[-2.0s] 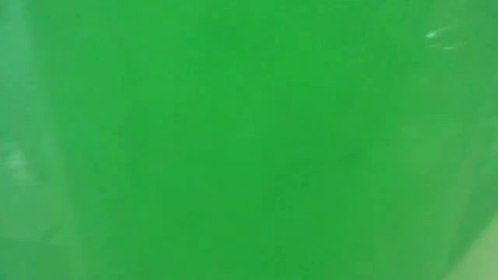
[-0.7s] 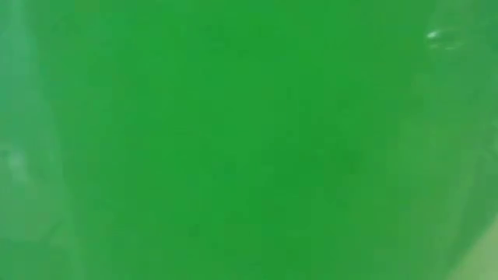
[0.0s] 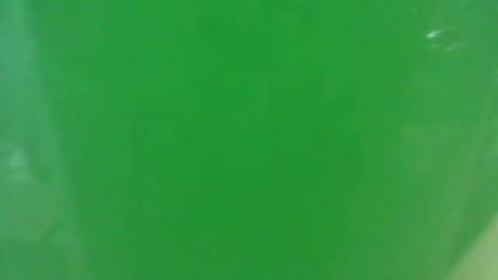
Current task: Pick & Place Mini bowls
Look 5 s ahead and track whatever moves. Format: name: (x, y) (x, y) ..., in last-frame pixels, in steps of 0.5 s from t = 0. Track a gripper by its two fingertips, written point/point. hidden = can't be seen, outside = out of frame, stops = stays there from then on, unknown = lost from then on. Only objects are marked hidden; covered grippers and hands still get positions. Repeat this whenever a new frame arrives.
green plastic mini bowl: (253, 124) (244, 93) (293, 38) (341, 79) (326, 134) (317, 170) (316, 176) stops
left gripper: outside outside outside (291, 80)/(297, 77) (288, 130)/(293, 128) (285, 161)/(292, 161) (282, 166)/(295, 166) outside outside outside outside
right gripper: outside outside outside outside outside outside outside outside (377, 68)/(369, 51) (360, 110)/(354, 95) (343, 153)/(341, 145)

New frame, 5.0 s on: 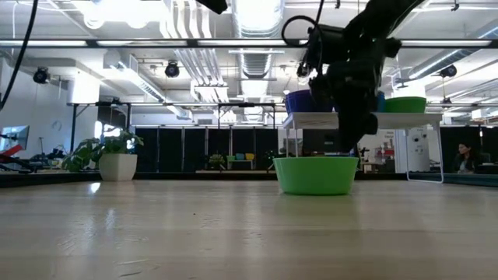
green plastic mini bowl: (316, 176) (315, 176) (314, 176) (317, 176) (322, 176) (324, 176) (326, 171) (330, 146) (334, 100) (337, 54) (344, 26)
right gripper: (343, 153)/(341, 145) (339, 162)/(338, 153) (335, 170)/(335, 162) (334, 170)/(334, 163) (332, 169)/(333, 164) (334, 168)/(336, 164) (340, 161)/(342, 159) (343, 137)/(345, 135) (348, 94)/(350, 92) (354, 51)/(356, 49) (363, 26)/(365, 24)

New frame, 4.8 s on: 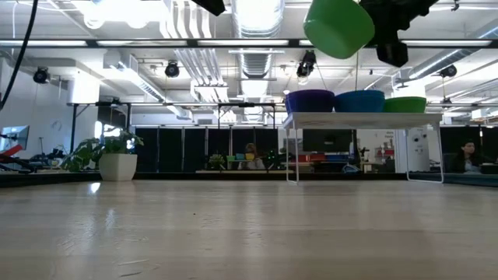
green plastic mini bowl: (339, 26) (352, 26) (364, 39) (373, 54) (380, 68) (382, 73) (387, 78) (387, 78) (395, 86) (405, 93) (405, 93)
right gripper: (357, 25)/(360, 23) (371, 27)/(374, 27) (381, 36)/(384, 37) (387, 47)/(390, 48) (393, 58)/(396, 58) (396, 62)/(398, 62) (400, 66)/(402, 66) (400, 66)/(402, 66) (398, 66)/(404, 65) (399, 71)/(406, 68) (403, 80)/(406, 79)

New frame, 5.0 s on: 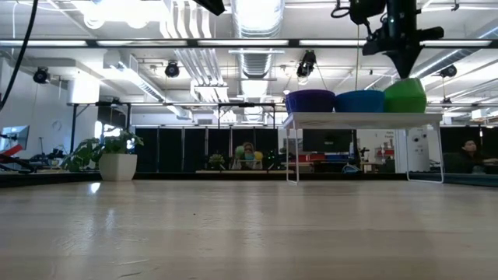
right gripper: (403, 80)/(406, 79) (405, 82)/(408, 81) (411, 82)/(414, 81) (416, 47)/(419, 47) outside outside outside outside outside outside (426, 12)/(428, 11)

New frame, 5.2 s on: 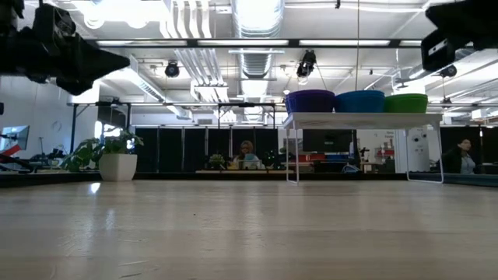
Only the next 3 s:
right gripper: (426, 12)/(428, 11) (407, 45)/(409, 43) (397, 56)/(399, 54) stops

